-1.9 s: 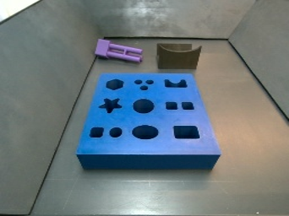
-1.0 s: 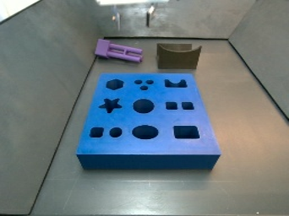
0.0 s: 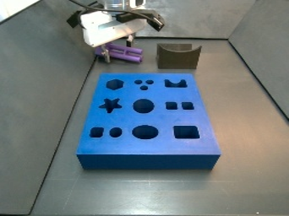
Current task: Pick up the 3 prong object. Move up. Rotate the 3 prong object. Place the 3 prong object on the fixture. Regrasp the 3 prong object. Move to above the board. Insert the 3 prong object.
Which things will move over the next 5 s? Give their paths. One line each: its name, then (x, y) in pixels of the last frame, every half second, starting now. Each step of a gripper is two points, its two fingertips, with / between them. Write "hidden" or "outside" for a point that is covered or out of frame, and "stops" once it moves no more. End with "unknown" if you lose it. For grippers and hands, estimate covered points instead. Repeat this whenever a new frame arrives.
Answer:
purple three-prong object: (117, 51) (117, 51) (116, 52) (116, 52) (117, 50) (117, 41) (120, 29) (123, 25) (126, 21) (129, 19) (129, 20)
gripper: (129, 52)/(110, 61) (128, 55)/(109, 63) (127, 55)/(108, 64) (124, 56)/(115, 60) (124, 56)/(116, 60) (124, 48)/(115, 52) (130, 34)/(121, 37) (134, 25)/(124, 28) (135, 26)/(123, 28) stops

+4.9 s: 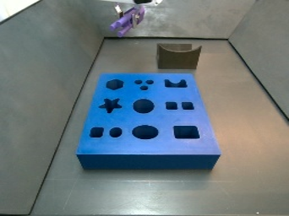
purple three-prong object: (129, 20) (128, 20) (129, 20) (128, 20) (128, 20) (130, 21) (131, 22) (131, 23) (128, 23) (127, 28) (127, 41)
gripper: (135, 28)/(124, 26) (133, 28)/(125, 26) (132, 29)/(126, 25) (130, 29)/(128, 25) (128, 29)/(130, 25) (126, 29)/(132, 25) (125, 29)/(134, 25) (124, 28)/(135, 26) (123, 27)/(135, 27) (123, 31)/(135, 31) (124, 45)/(135, 44)

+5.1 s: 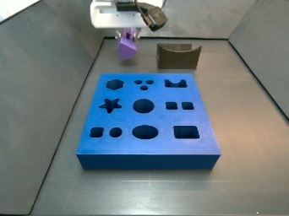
purple three-prong object: (127, 45) (127, 49) (127, 53) stops
gripper: (124, 47)/(135, 47) (120, 55)/(140, 54) (118, 46)/(142, 45) (117, 31)/(142, 30) (116, 30)/(141, 27) (118, 33)/(139, 26) (121, 34)/(136, 25) (125, 35)/(132, 25) (130, 35)/(128, 25) (134, 35)/(123, 25) (138, 33)/(120, 26)

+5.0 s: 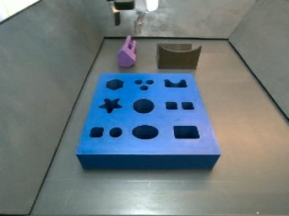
purple three-prong object: (127, 53) (127, 53) (127, 53) (127, 53) (127, 53) (127, 51) (127, 45) (127, 35) (125, 20) (124, 5) hidden
gripper: (138, 33)/(120, 26) (141, 32)/(117, 28) (142, 30)/(116, 29) (141, 36)/(116, 36) (141, 48)/(117, 48) (141, 56)/(118, 56) (135, 51)/(124, 51) (136, 39)/(124, 38) (136, 26)/(124, 26) (135, 9)/(122, 9) outside

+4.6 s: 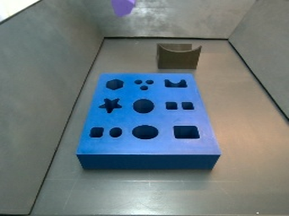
purple three-prong object: (124, 2) hidden hidden hidden (174, 1) (179, 1) (181, 8) (182, 16) (182, 26) (183, 36) (184, 44)
gripper: (135, 5)/(122, 5) outside outside outside (179, 4)/(165, 6) (188, 5)/(174, 6) (192, 6)/(177, 7) (187, 28)/(174, 28) (186, 48)/(174, 48) (192, 50)/(169, 49) (199, 34)/(170, 34)

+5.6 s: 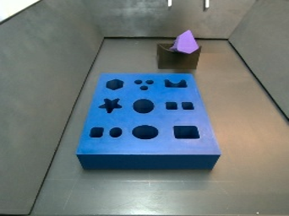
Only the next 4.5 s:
gripper: (205, 10)/(173, 10) outside outside outside outside outside outside outside (200, 25)/(170, 25) (196, 47)/(168, 47)

